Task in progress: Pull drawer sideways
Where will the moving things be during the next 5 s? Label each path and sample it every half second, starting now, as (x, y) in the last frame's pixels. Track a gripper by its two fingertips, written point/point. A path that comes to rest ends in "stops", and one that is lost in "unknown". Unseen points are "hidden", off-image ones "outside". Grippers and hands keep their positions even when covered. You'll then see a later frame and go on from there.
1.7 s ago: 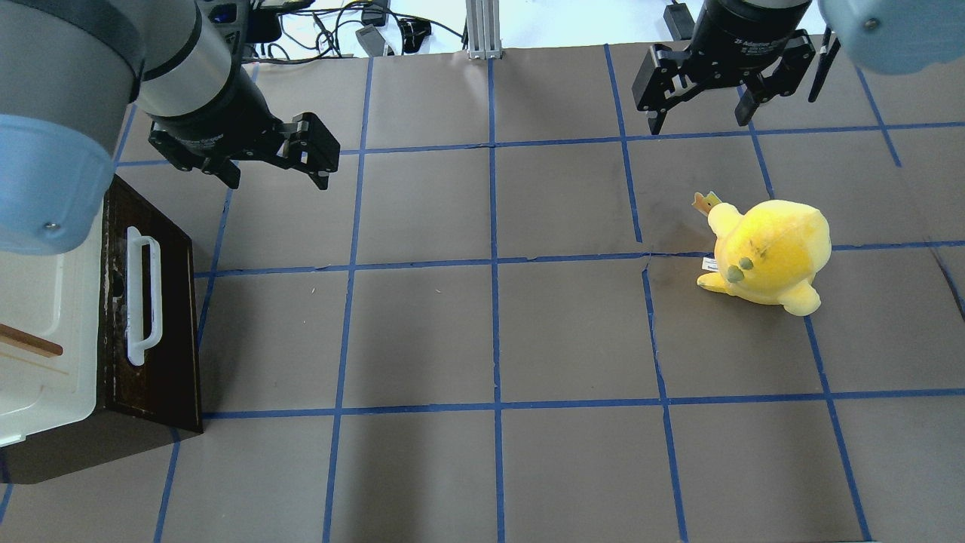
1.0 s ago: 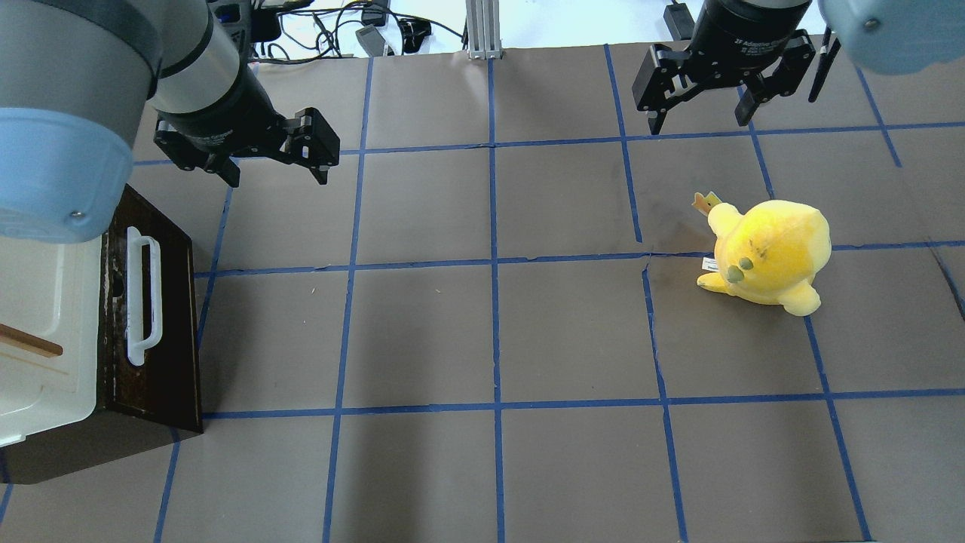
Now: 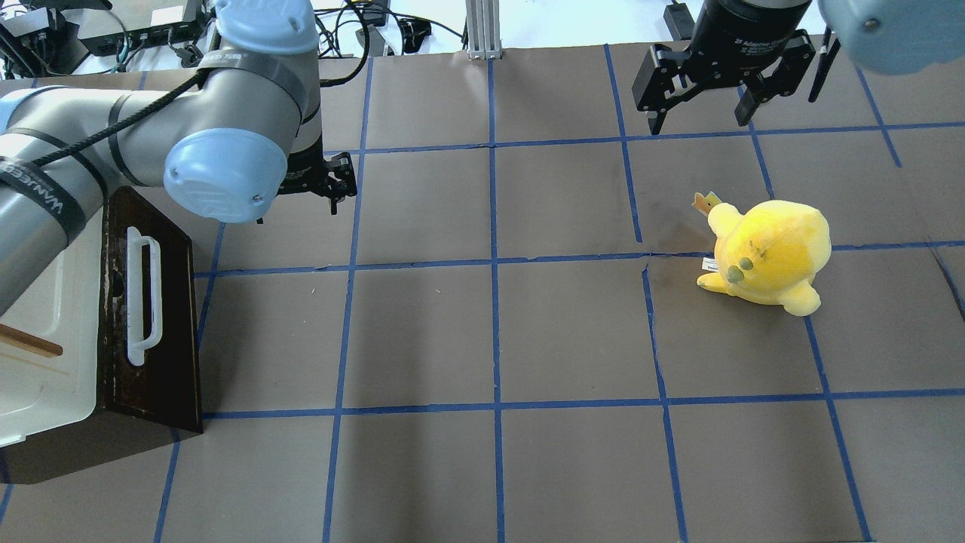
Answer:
robot's left gripper: (263, 218)/(329, 209) (235, 250)/(298, 249) (197, 262)/(257, 273) (175, 256)/(232, 274) (152, 262)/(205, 287) (142, 257)/(191, 286) (133, 263)/(178, 291) (122, 268)/(167, 296) (124, 270)/(166, 295) stops

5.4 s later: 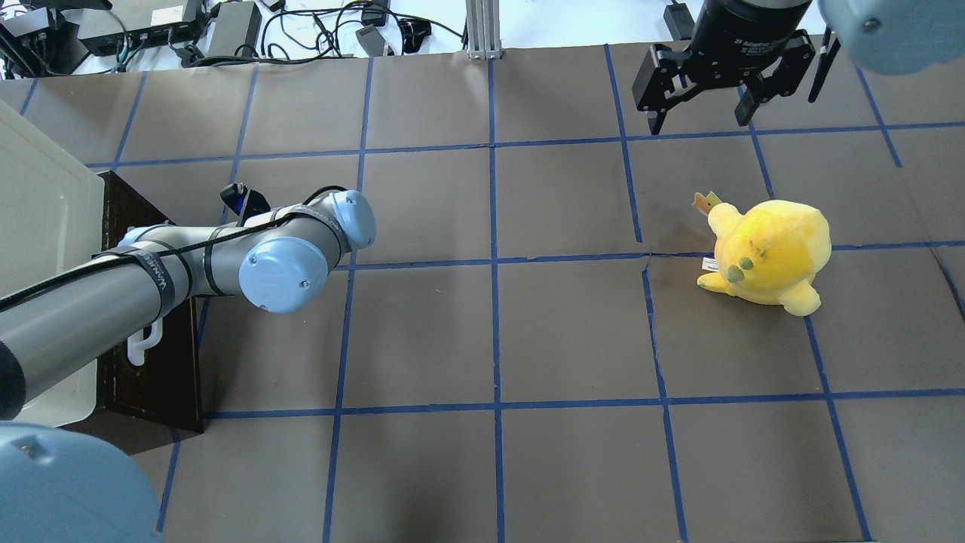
robot's left gripper: (127, 267)/(157, 287) (130, 268)/(156, 286) (132, 270)/(155, 285) (134, 272)/(151, 284) (136, 272)/(150, 282) (137, 272)/(151, 282) (139, 272)/(153, 281) (149, 269)/(162, 279) stops

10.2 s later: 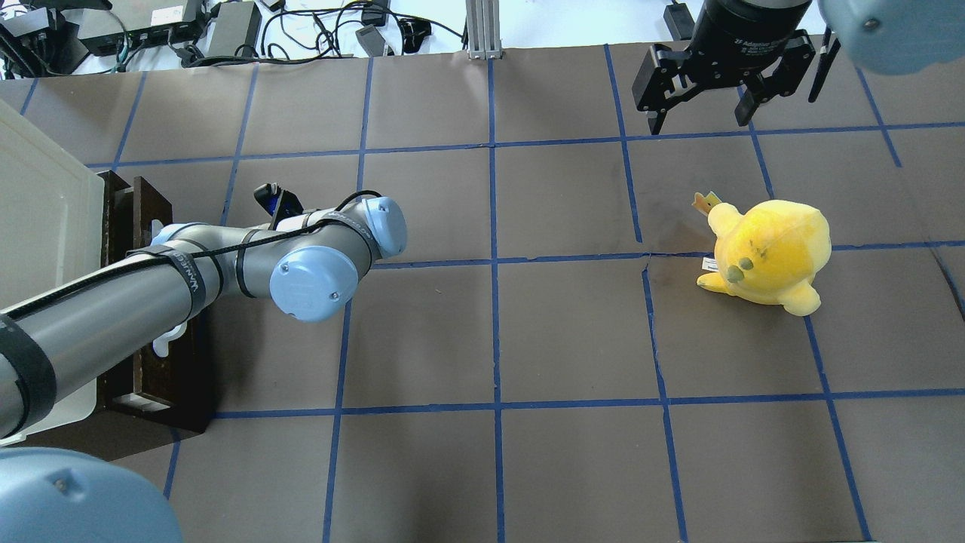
dark wooden drawer with white handle: (118, 299) (128, 296) (140, 294) (154, 292) (160, 291) (164, 290) (171, 288) stops
robot's left gripper: (168, 269)/(179, 276) (182, 265)/(193, 273) (196, 261)/(206, 269) (215, 257)/(225, 265) (222, 255)/(233, 263) (227, 252)/(237, 260) (235, 252)/(245, 260) (230, 245)/(253, 264) (227, 231)/(253, 251) stops

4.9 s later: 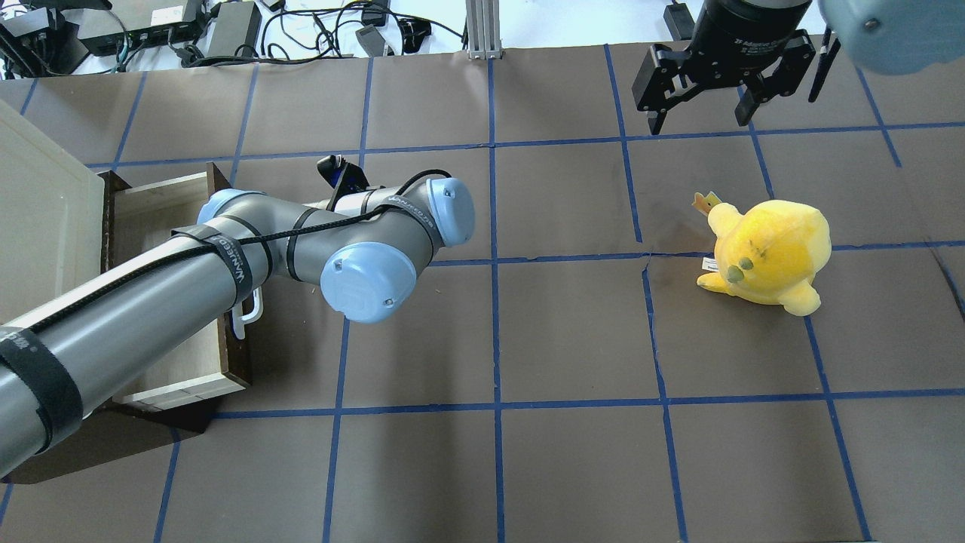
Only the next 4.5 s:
robot's left gripper: (224, 232)/(251, 252) (230, 228)/(258, 250) (232, 234)/(260, 256) (229, 235)/(257, 258) (227, 238)/(256, 261) (226, 239)/(255, 261) (223, 230)/(256, 255) (244, 232)/(287, 254) (270, 209)/(344, 218) (249, 188)/(330, 175)

